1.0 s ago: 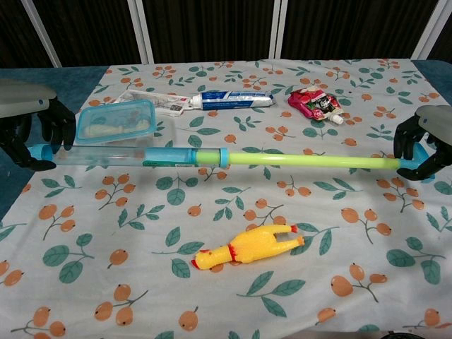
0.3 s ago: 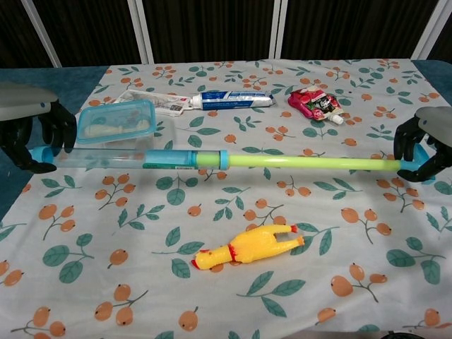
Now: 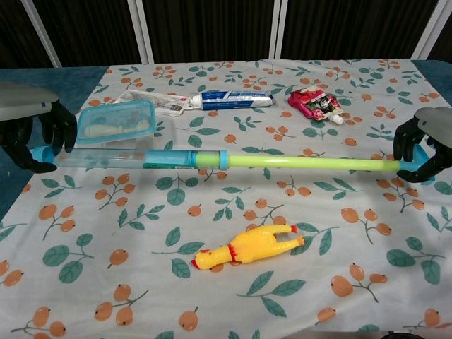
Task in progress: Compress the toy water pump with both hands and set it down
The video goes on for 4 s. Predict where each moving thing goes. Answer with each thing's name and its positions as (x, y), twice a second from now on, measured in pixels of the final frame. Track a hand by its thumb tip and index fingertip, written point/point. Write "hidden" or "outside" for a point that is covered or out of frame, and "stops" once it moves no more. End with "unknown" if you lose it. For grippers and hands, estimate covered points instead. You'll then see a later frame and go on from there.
green and blue toy water pump: (225, 161) (227, 157) (233, 155) (236, 151) (242, 150) (245, 152) (256, 175) (262, 184) (263, 184)
left robot hand: (55, 168)/(69, 150) (64, 165)/(78, 147) (84, 165)/(96, 147) (109, 161)/(120, 144) (128, 161)/(138, 143) (134, 162)/(145, 144) (125, 172)/(154, 123) (90, 153)/(124, 77) outside
right robot hand: (398, 173)/(397, 159) (390, 169)/(388, 155) (375, 163)/(374, 149) (360, 158)/(359, 143) (352, 158)/(349, 144) (347, 162)/(344, 147) (354, 173)/(340, 139) (402, 169)/(381, 101) outside

